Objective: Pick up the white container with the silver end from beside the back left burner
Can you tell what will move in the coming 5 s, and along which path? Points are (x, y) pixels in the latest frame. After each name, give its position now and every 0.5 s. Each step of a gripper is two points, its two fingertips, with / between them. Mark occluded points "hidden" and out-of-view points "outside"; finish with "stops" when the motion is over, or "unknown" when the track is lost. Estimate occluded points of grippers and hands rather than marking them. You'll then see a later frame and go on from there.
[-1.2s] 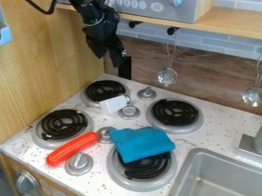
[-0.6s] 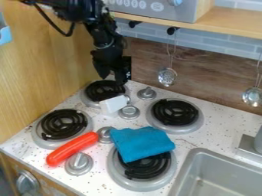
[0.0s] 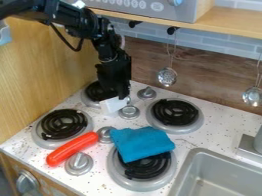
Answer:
white container with silver cap: (115, 105) (115, 104) (115, 104) (115, 103) (115, 103) (116, 102) (108, 97) (99, 93) (96, 102) (96, 108) (102, 103)
black robot gripper: (106, 92)/(122, 99) (108, 96)/(121, 106) (111, 99)/(122, 109) (113, 99)/(121, 109) (113, 99)/(122, 108) (114, 98)/(122, 107) (107, 92)/(114, 99) (98, 88)/(105, 94) (93, 97)/(99, 104) (90, 103)/(96, 110) (95, 100)/(101, 106)

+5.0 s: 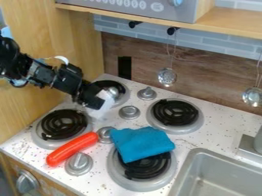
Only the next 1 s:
white container with silver cap: (102, 103) (123, 104) (134, 106)
black robot gripper: (95, 100)/(101, 106) (117, 101)/(123, 108) (128, 102)/(134, 109)

